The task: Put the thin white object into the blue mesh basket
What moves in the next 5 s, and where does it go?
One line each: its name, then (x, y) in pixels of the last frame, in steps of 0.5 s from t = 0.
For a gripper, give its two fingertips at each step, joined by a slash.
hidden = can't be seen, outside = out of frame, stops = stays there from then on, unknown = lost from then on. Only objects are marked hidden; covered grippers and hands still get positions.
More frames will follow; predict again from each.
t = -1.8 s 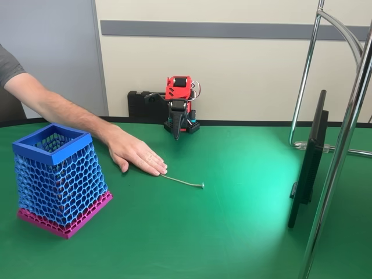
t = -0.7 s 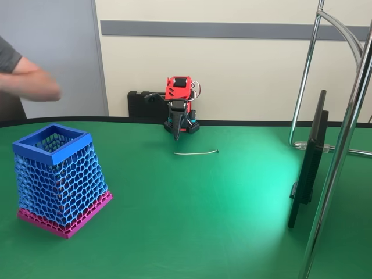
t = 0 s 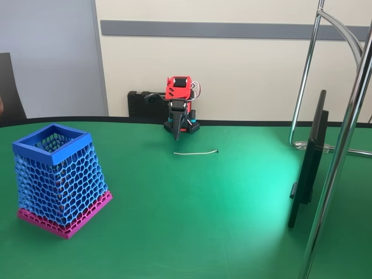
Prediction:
gripper: (177, 141)/(177, 141) (182, 136)/(182, 136) (201, 134)/(201, 134) (209, 135)/(209, 135) (207, 139)/(208, 140) (208, 143)/(210, 145) (209, 146)/(211, 148) (210, 148)/(211, 150) (210, 149)/(212, 152) stops

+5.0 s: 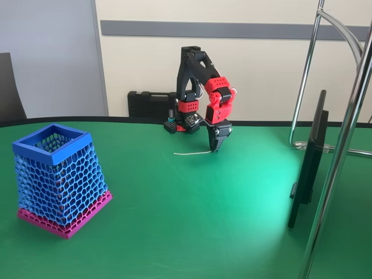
thin white bent nail: (196, 153) (196, 153) (193, 142) (182, 126) (141, 100) (92, 99) (70, 108) hidden hidden hidden hidden
gripper: (212, 151)/(213, 153) (212, 152)/(213, 152) (215, 144)/(215, 144) (206, 124)/(206, 124) (166, 97)/(166, 96) (109, 95)/(108, 94) (82, 103)/(82, 103) (58, 104)/(49, 94) (71, 101)/(55, 85) (137, 90)/(132, 82) (173, 111)/(173, 110)

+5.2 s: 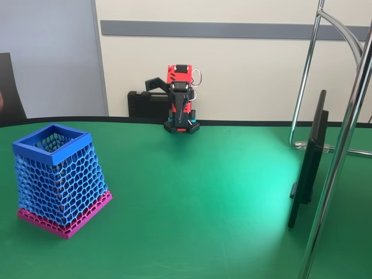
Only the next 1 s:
gripper: (179, 122)/(179, 122) (180, 140)/(180, 140) (180, 141)/(180, 141)

